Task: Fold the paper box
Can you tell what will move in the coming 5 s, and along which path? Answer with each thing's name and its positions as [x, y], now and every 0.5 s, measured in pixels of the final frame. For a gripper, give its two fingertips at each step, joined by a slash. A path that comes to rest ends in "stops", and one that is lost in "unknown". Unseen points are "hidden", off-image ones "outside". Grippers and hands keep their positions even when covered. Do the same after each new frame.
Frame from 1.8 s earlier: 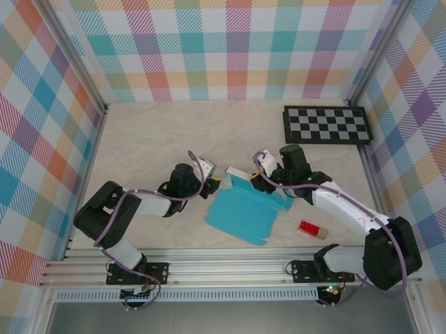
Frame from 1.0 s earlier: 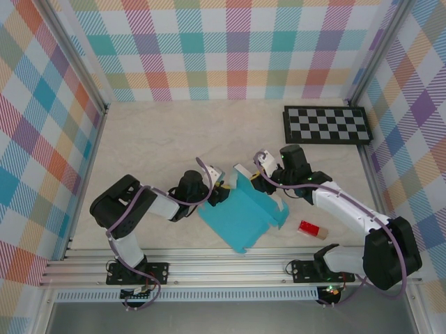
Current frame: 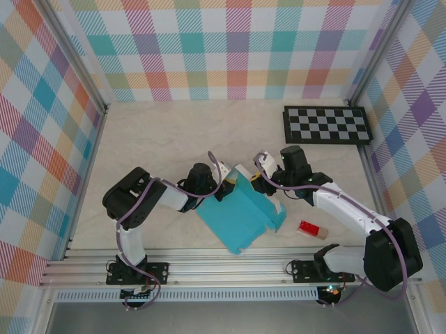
teal paper box: [240, 211] [242, 210] [243, 209] [243, 208] [244, 207] [244, 207] [244, 207] [244, 207] [250, 202] [239, 196] [228, 191]
robot's left gripper: [233, 181]/[235, 183] [233, 180]/[234, 181] [226, 180]/[232, 185] [215, 154]/[224, 160] [221, 146]/[231, 149] [232, 142]/[240, 152] [223, 177]/[231, 184] [231, 173]/[236, 177] [236, 173]/[236, 174] [215, 162]/[216, 163] [200, 166]/[201, 166]
robot's right gripper: [250, 182]/[253, 179] [250, 182]/[253, 179] [251, 183]/[253, 180] [251, 184]/[253, 181] [251, 183]/[253, 179] [262, 166]/[268, 158] [273, 172]/[281, 165] [272, 176]/[280, 169] [271, 176]/[279, 169] [271, 161]/[282, 154] [268, 147]/[270, 137]

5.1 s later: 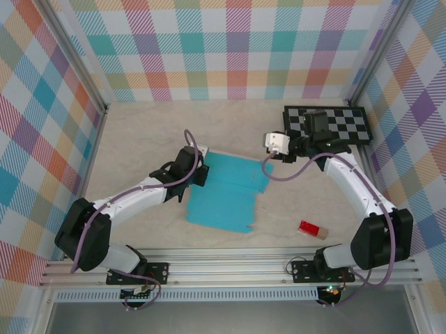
teal paper box: [226, 190] [226, 191] [227, 191] [226, 185] [224, 179] [222, 173] [224, 169] stops
robot's left gripper: [200, 166]/[201, 167] [201, 167]/[202, 167] [203, 167]/[204, 167] [203, 169]/[204, 169] [200, 168]/[201, 168] [191, 163]/[191, 163] stops
robot's right gripper: [267, 151]/[268, 141] [264, 164]/[263, 154] [258, 166]/[257, 159] [257, 161]/[257, 160] [259, 163]/[260, 149] [277, 142]/[286, 137] [264, 170]/[272, 172] [251, 160]/[259, 162] [243, 158]/[251, 159] [249, 159]/[258, 158] [248, 162]/[256, 162]

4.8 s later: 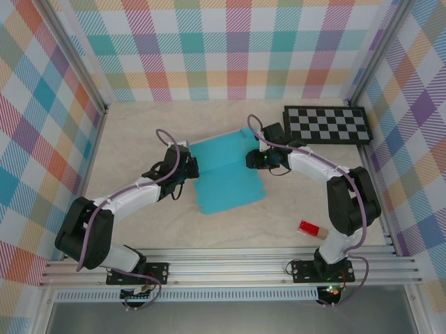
teal paper box: [226, 170] [226, 172] [227, 174] [227, 176] [226, 177] [222, 181] [222, 189] [222, 198] [222, 201] [222, 201] [226, 199]
robot's left gripper: [192, 163]/[193, 163] [193, 165]/[194, 164] [194, 166]/[195, 165] [195, 166]/[195, 166] [195, 168]/[195, 168] [192, 169]/[193, 169] [196, 174]/[197, 174] [197, 181]/[198, 181] [199, 179]/[199, 180] stops
robot's right gripper: [249, 162]/[257, 162] [249, 160]/[254, 159] [245, 163]/[247, 162] [244, 167]/[248, 167] [242, 168]/[247, 168] [260, 143]/[269, 142] [267, 165]/[274, 164] [265, 185]/[272, 184] [259, 190]/[265, 188] [249, 192]/[255, 187] [248, 185]/[255, 180]

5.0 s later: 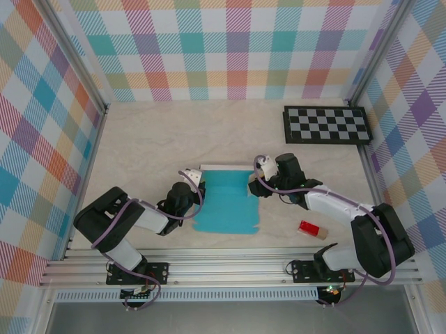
teal paper box: [226, 199] [233, 198] [239, 197] [241, 196] [239, 198] [236, 200] [233, 200] [230, 198] [234, 194] [237, 190] [241, 186]
robot's left gripper: [202, 179]/[203, 180] [205, 182]/[206, 183] [209, 182]/[209, 182] [211, 182]/[212, 182] [210, 183]/[211, 183] [209, 183]/[210, 183] [206, 180]/[207, 180] [205, 177]/[206, 177] [210, 175]/[210, 175] [210, 171]/[211, 171] [212, 171]/[213, 172]
robot's right gripper: [248, 185]/[255, 180] [253, 178]/[257, 176] [260, 173]/[261, 172] [255, 174]/[262, 172] [254, 179]/[262, 175] [252, 185]/[260, 178] [251, 188]/[258, 181] [251, 185]/[258, 177] [256, 176]/[263, 169] [260, 161]/[262, 161] [261, 162]/[261, 162]

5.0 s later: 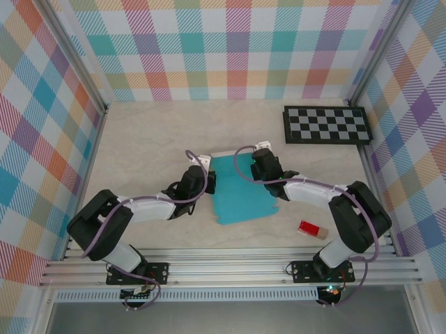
teal paper box: [241, 186] [240, 188] [238, 189] [238, 187] [237, 184] [237, 181] [236, 176] [236, 178] [236, 178] stops
robot's left gripper: [212, 171]/[213, 171] [213, 173]/[214, 173] [213, 171]/[214, 171] [213, 171]/[214, 171] [214, 169]/[215, 169] [209, 163]/[210, 163] [208, 156]/[208, 156] [209, 157]/[210, 157] [209, 157]/[210, 157] [212, 158]/[213, 158] [212, 159]/[213, 159]
robot's right gripper: [261, 162]/[261, 162] [257, 166]/[263, 165] [254, 173]/[262, 170] [252, 180]/[263, 176] [257, 173]/[274, 165] [279, 151]/[303, 147] [265, 170]/[277, 165] [260, 169]/[269, 162] [260, 166]/[267, 159] [262, 164]/[270, 156] [259, 169]/[265, 160]

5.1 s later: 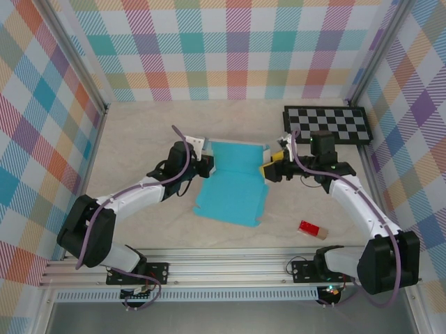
teal paper box: [233, 182] [235, 177] [235, 176] [235, 175] [234, 172] [236, 172] [239, 171] [238, 172] [237, 174] [234, 178] [232, 182]
robot's right gripper: [260, 169]/[267, 161] [264, 165]/[276, 154] [268, 161]/[278, 154] [262, 160]/[270, 154] [257, 155]/[263, 151] [257, 153]/[261, 152] [260, 152]/[260, 152] [260, 159]/[260, 159] [257, 166]/[262, 165] [250, 178]/[259, 177] [250, 181]/[259, 179]

